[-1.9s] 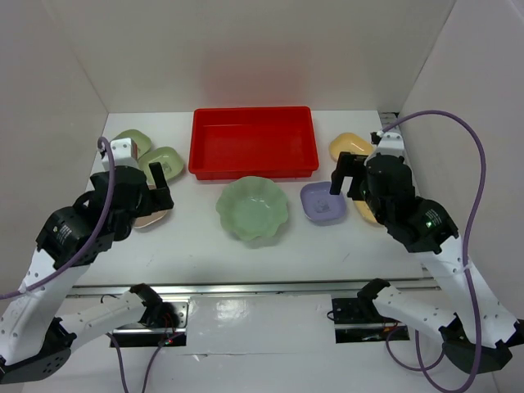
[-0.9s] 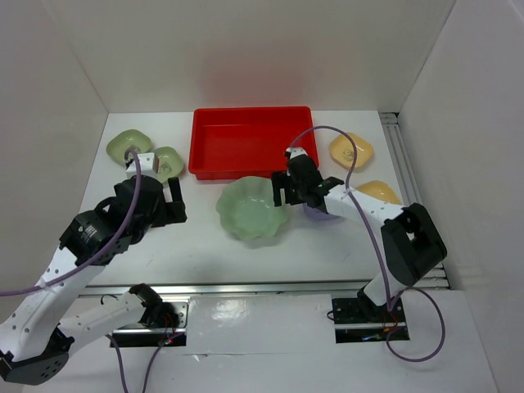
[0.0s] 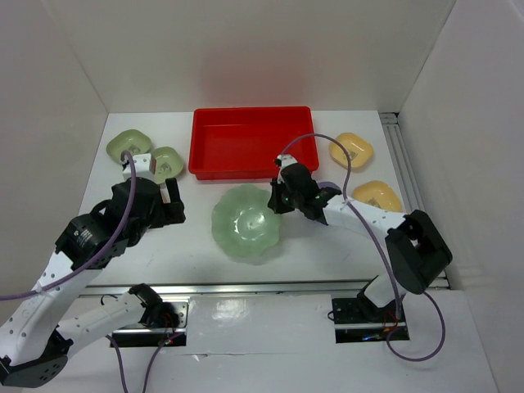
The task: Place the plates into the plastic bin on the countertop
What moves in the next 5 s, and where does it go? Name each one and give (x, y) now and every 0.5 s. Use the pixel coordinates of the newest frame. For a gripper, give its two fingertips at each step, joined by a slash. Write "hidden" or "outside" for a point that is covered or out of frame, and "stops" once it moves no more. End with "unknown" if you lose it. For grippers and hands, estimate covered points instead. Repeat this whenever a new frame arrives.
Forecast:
large green scalloped bowl: (246, 222) (242, 163) (250, 129) (254, 129) (255, 132) stops
purple square plate: (323, 201) (323, 201) (323, 201) (323, 201) (323, 201) (323, 201) (323, 201) (323, 201) (323, 201) (318, 205) (297, 194)
robot's left gripper: (149, 207)/(182, 204) (151, 208)/(184, 204) (154, 213)/(186, 211) (158, 216)/(189, 214) (165, 216)/(195, 214) (176, 212)/(205, 212) (246, 219)/(270, 220) (289, 208)/(313, 207) (288, 207)/(308, 205) (297, 207)/(297, 207) (271, 185)/(271, 185)
robot's right gripper: (271, 205)/(271, 205) (265, 168)/(265, 168) (278, 117)/(278, 117) (278, 125)/(280, 127) (271, 123)/(282, 129) (275, 108)/(295, 116) (298, 111)/(328, 115) (325, 126)/(359, 132) (328, 127)/(362, 133) stops

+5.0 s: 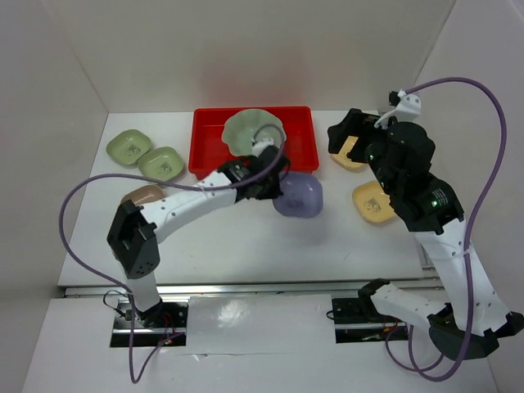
purple square plate: (297, 195) (267, 134) (253, 120) (253, 133) (254, 140) stops
yellow square plate: (351, 151) (351, 151) (351, 151) (351, 151) (351, 151) (351, 151) (354, 152) (357, 139) (340, 115) (273, 122) (258, 133)
robot's left gripper: (274, 192)/(274, 192) (242, 117)/(242, 117) (228, 119)/(229, 119) (226, 130)/(243, 125) (238, 95)/(265, 90) (224, 151)/(251, 146) (203, 157)/(232, 155) (186, 171)/(216, 170) (182, 197)/(211, 196) (178, 198)/(207, 196) (178, 196)/(206, 194)
robot's right gripper: (331, 128)/(364, 133) (330, 129)/(363, 135) (327, 139)/(358, 143) (329, 138)/(361, 143) (350, 168)/(376, 179) (361, 150)/(383, 163) (364, 163)/(376, 171) (377, 155)/(377, 155) (362, 113)/(362, 113) (286, 107)/(286, 107) (273, 132)/(280, 131)

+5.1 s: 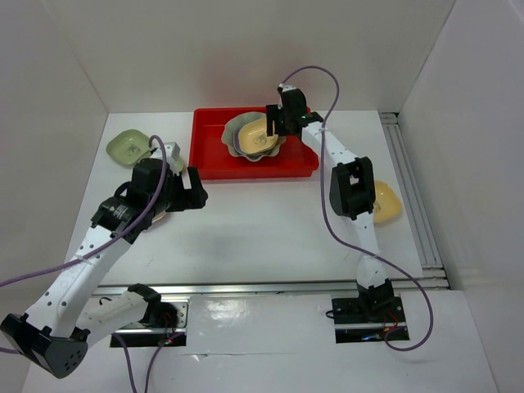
yellow square plate: (377, 201) (377, 201) (377, 201) (376, 202) (375, 201) (372, 176) (320, 105) (269, 101) (254, 127) (254, 138) (254, 138)
robot's left gripper: (178, 196)/(206, 194) (177, 198)/(205, 195) (154, 198)/(181, 187) (153, 199)/(179, 187) (154, 199)/(180, 187) (155, 199)/(181, 187) (152, 198)/(178, 186) (148, 197)/(175, 185) (148, 198)/(175, 185) (115, 219)/(138, 199) (115, 222)/(134, 204)
robot's right gripper: (267, 132)/(285, 131) (310, 113)/(337, 119) (375, 195)/(399, 212) (375, 213)/(392, 229) (382, 221)/(384, 224) (393, 197)/(393, 198) (349, 126)/(350, 126) (277, 120)/(277, 120) (265, 125)/(281, 126) (260, 116)/(285, 116) (261, 124)/(285, 120)

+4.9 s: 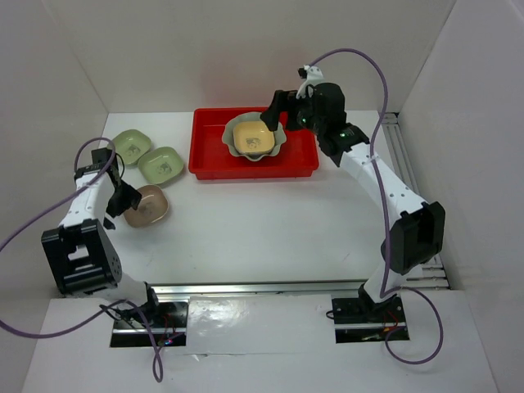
brown square plate: (145, 206) (147, 204) (144, 201) (140, 140) (226, 113) (251, 125) (254, 133) stops
green square plate: (161, 165) (162, 163) (164, 160) (165, 160) (165, 160) (165, 160) (165, 160) (165, 160) (165, 160) (165, 162) (166, 147)
robot's left gripper: (114, 227)/(133, 208) (129, 224)/(136, 217) (131, 216)/(131, 216) (126, 161)/(126, 161) (214, 127)/(214, 127) (236, 135)/(237, 134) (220, 133)/(243, 126) (129, 150)/(147, 131) (142, 179)/(158, 162) (147, 186)/(157, 177) (156, 199)/(156, 199)
robot's right gripper: (261, 116)/(286, 112) (267, 121)/(290, 118) (267, 120)/(290, 119) (275, 115)/(300, 115) (328, 88)/(357, 95) (325, 113)/(354, 120) (322, 116)/(351, 122) (313, 125)/(341, 130) stops

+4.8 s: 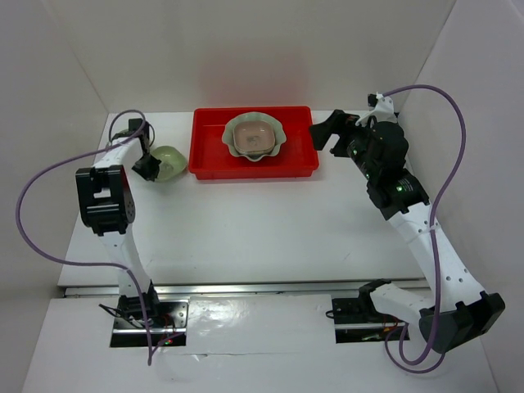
green square plate: (165, 163) (167, 131) (198, 116) (256, 121) (259, 119) (256, 129) (254, 134) stops
green square plate: (129, 147) hidden hidden (129, 146) (129, 146) (129, 146) (129, 146) (129, 146) (129, 146) (131, 145) (145, 130)
robot's left gripper: (153, 181)/(153, 181) (148, 186)/(148, 186) (193, 109)/(193, 109) (239, 128)/(239, 128) (241, 132)/(241, 132) (230, 135)/(246, 127) (150, 106)/(170, 87) (110, 162)/(124, 142) (113, 164)/(126, 145) (120, 175)/(129, 162) (129, 161)/(129, 161)
robot's right gripper: (312, 126)/(339, 130) (311, 125)/(338, 129) (316, 124)/(343, 128) (330, 118)/(358, 123) (330, 120)/(358, 126) (328, 121)/(356, 127) (323, 126)/(351, 130) (310, 146)/(336, 148) (307, 152)/(332, 153) (307, 153)/(333, 154) (310, 151)/(337, 153)

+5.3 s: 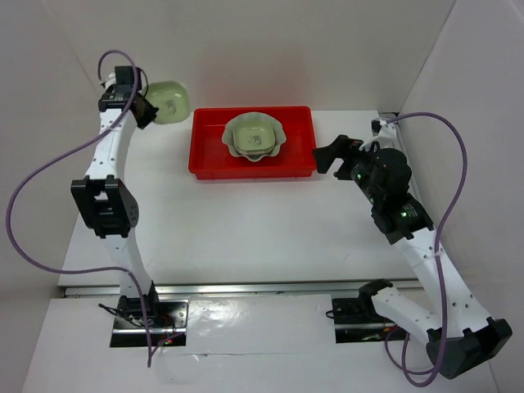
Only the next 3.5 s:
green square plate: (166, 102) (239, 123) (249, 128) (254, 133) stops
robot's left gripper: (151, 120)/(151, 120) (219, 135)/(219, 135) (233, 143)/(233, 143) (233, 143)/(244, 134) (198, 150)/(224, 136) (139, 213)/(167, 203) (124, 224)/(153, 215) unknown
robot's right gripper: (314, 149)/(341, 152) (320, 148)/(347, 152) (324, 148)/(352, 152) (325, 149)/(353, 153) (324, 155)/(353, 159) (349, 158)/(380, 162) (352, 164)/(383, 168) unknown

